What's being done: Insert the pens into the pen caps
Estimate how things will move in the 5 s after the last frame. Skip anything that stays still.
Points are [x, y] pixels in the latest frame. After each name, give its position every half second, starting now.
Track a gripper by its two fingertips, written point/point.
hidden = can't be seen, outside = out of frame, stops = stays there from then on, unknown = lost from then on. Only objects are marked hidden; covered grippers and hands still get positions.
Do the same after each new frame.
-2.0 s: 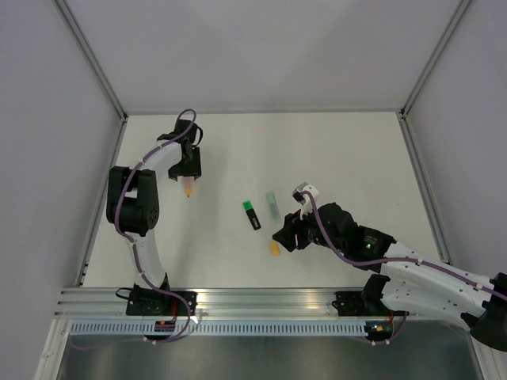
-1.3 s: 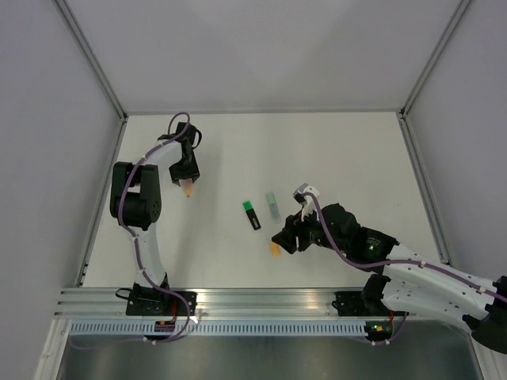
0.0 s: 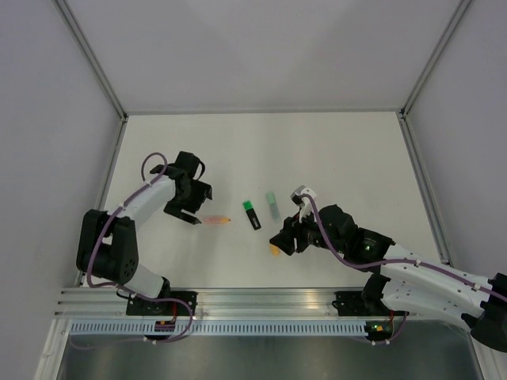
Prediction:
orange highlighter pen: [215, 220] [215, 220] [215, 220] [215, 220] [215, 220] [215, 220] [216, 219] [224, 212] [242, 195] [252, 201] [255, 203]
robot's left gripper: [199, 222]/[209, 201] [200, 161]/[220, 170] [216, 204]/[223, 222] [218, 214]/[222, 229] [217, 216]/[219, 230] [214, 215]/[215, 224] [212, 218]/[213, 223] [222, 210]/[225, 215] [244, 197]/[247, 201] [255, 202]/[257, 205] [255, 202]/[257, 206]
robot's right gripper: [270, 240]/[280, 232] [271, 239]/[281, 230] [273, 240]/[282, 230] [278, 239]/[286, 230] [280, 239]/[288, 230] [282, 238]/[289, 229] [281, 238]/[289, 229] [282, 229]/[296, 219] [267, 205]/[282, 202] [256, 194]/[271, 192] [253, 192]/[257, 192]

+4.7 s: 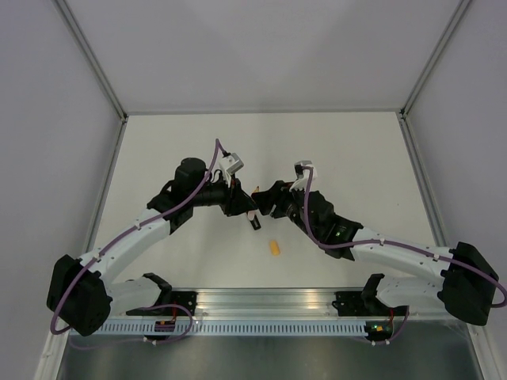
orange highlighter pen: [254, 203] [255, 203] [258, 206] [259, 210] [257, 208] [243, 205] [225, 201] [221, 199] [221, 199] [219, 198] [216, 198]
robot's left gripper: [255, 202]/[257, 206] [256, 201]/[258, 204] [265, 209]/[266, 215] [265, 216]/[265, 217] [267, 212]/[267, 213] [244, 211]/[245, 212] [229, 201]/[231, 202] [225, 198]/[227, 199] [225, 199]/[227, 199] [225, 199]/[227, 199] [220, 196]/[222, 197]
robot's right gripper: [254, 193]/[266, 192] [255, 191]/[255, 191] [260, 191]/[260, 191] [255, 200]/[255, 200] [262, 206]/[274, 197] [286, 240]/[296, 235] [283, 249]/[283, 249] [271, 254]/[271, 254] [278, 250]/[278, 250] [283, 243]/[292, 241] [267, 226]/[277, 233]

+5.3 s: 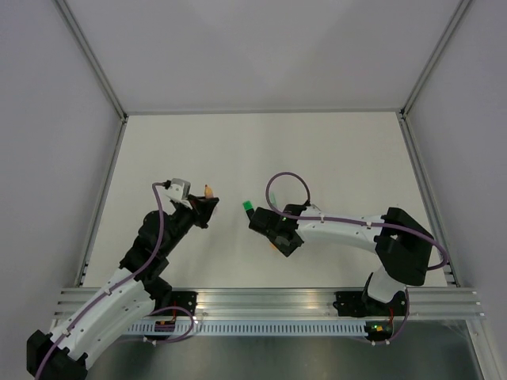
orange highlighter pen: [211, 199] [208, 198] [207, 198] [207, 199] [209, 201] [231, 210] [240, 215] [241, 215] [240, 215] [238, 215] hidden
orange pen cap: [276, 246] [276, 246] [276, 246] [277, 246] [277, 245] hidden [256, 173] [247, 180] [242, 191] [239, 200] [237, 204]
robot's left gripper: [215, 196]/[217, 197] [212, 196]/[214, 197] [212, 196]/[214, 197] [211, 197]/[212, 197] [213, 198]/[214, 199] [236, 210]/[238, 211] [249, 218]/[249, 219] [248, 218]/[249, 219] [247, 217]/[248, 218] stops
robot's right gripper: [276, 238]/[285, 247] [277, 240]/[286, 250] [277, 237]/[285, 247] [277, 239]/[282, 245] [279, 239]/[282, 242] [274, 208]/[279, 210] [257, 169]/[262, 168] [243, 181]/[247, 180] [240, 189]/[245, 188] [238, 199]/[242, 198] [232, 209]/[251, 205]

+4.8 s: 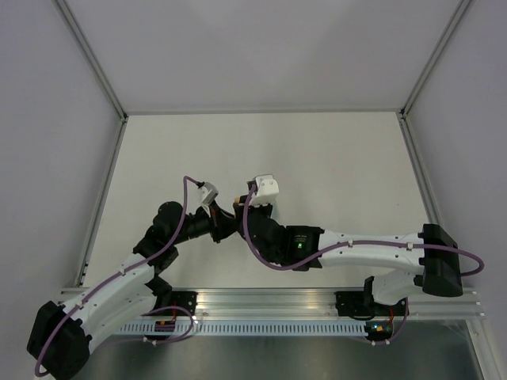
orange highlighter pen: hidden hidden hidden hidden [244, 232] [243, 239] [244, 244] [243, 251] [250, 227] [246, 213] [234, 212]
orange pen cap: [238, 203] [237, 204] [240, 217] [241, 223] [241, 224] [242, 231] [244, 236] [246, 242] [250, 218] [246, 200] [232, 198]
robot's left gripper: [245, 220]/[245, 221] [246, 216]/[246, 218] [249, 223]/[250, 225] [251, 228]/[251, 230] [251, 230]/[250, 232] [250, 242]/[250, 244] [251, 247]/[251, 248] [250, 254]/[250, 256] [255, 233]/[255, 234] [252, 215]/[253, 216] [238, 212]/[239, 212]
robot's right gripper: [237, 203]/[242, 202] [234, 208]/[259, 202] [234, 203]/[255, 188] [230, 208]/[237, 199] [228, 206]/[231, 203] [233, 216]/[233, 216] [235, 221]/[235, 221] [235, 228]/[235, 228] [241, 197]/[247, 195] [284, 172]/[304, 170] [291, 192]/[311, 188]

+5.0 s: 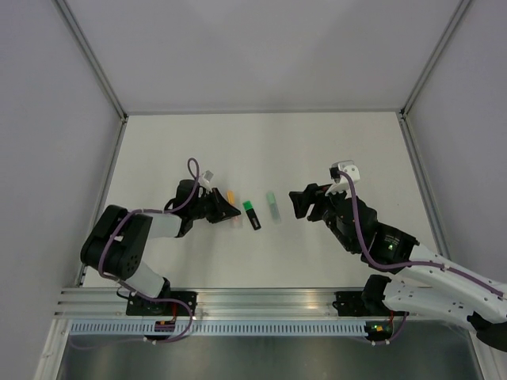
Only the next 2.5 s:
orange highlighter pen: [233, 212] [238, 212] [244, 212] stops
orange pen cap: [231, 198] [238, 200] [243, 201] stops
robot's left gripper: [238, 213]/[239, 212] [242, 215]/[245, 213] [238, 215]/[245, 210] [227, 195]/[245, 193] [223, 200]/[241, 209] [222, 196]/[239, 207]
robot's right gripper: [291, 192]/[311, 188] [289, 193]/[309, 189] [289, 194]/[308, 190] [271, 204]/[293, 198] [267, 205]/[292, 201] [272, 201]/[296, 198]

